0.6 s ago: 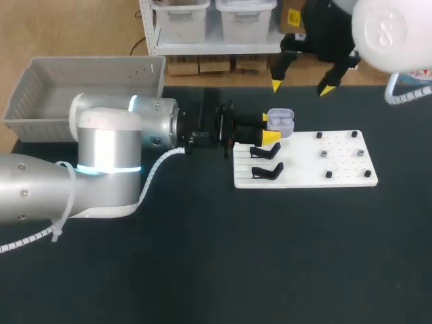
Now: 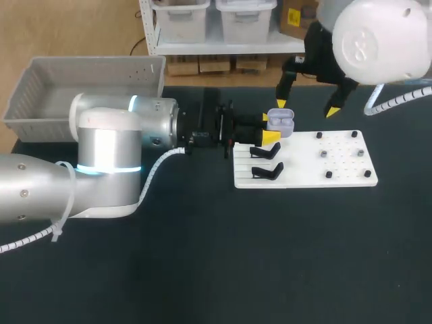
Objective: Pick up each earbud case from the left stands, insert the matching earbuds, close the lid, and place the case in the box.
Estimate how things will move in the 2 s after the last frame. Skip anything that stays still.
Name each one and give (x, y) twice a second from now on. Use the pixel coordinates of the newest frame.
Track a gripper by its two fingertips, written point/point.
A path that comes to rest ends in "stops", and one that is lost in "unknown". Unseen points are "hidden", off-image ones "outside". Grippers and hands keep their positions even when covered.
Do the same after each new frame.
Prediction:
lavender earbud case: (281, 124) (280, 125) (276, 124) (254, 108) (228, 91)
robot's left gripper: (280, 125)/(280, 134) (280, 125)/(280, 134) (280, 125)/(280, 134) (258, 110)/(259, 118) (188, 80)/(192, 88)
robot's right gripper: (284, 109)/(325, 115) (285, 119)/(327, 124) (291, 98)/(334, 102) (305, 114)/(349, 114) (310, 121)/(354, 121)

